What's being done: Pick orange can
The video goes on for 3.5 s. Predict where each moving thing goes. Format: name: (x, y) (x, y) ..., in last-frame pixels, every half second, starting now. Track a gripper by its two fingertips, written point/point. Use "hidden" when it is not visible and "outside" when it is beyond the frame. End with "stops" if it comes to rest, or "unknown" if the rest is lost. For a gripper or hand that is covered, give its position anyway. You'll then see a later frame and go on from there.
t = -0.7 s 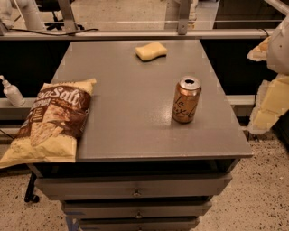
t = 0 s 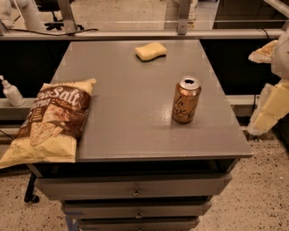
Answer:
orange soda can: (186, 100) (186, 100) (186, 100) (186, 100) (184, 100) (179, 102) (177, 98) (178, 92)
robot gripper: (250, 58)/(250, 131) (237, 69)/(231, 130) (225, 80)/(212, 129) (210, 89)/(193, 128) (193, 92)/(176, 125) (177, 94)/(164, 117) (173, 89)/(164, 105) (174, 82)/(166, 98)

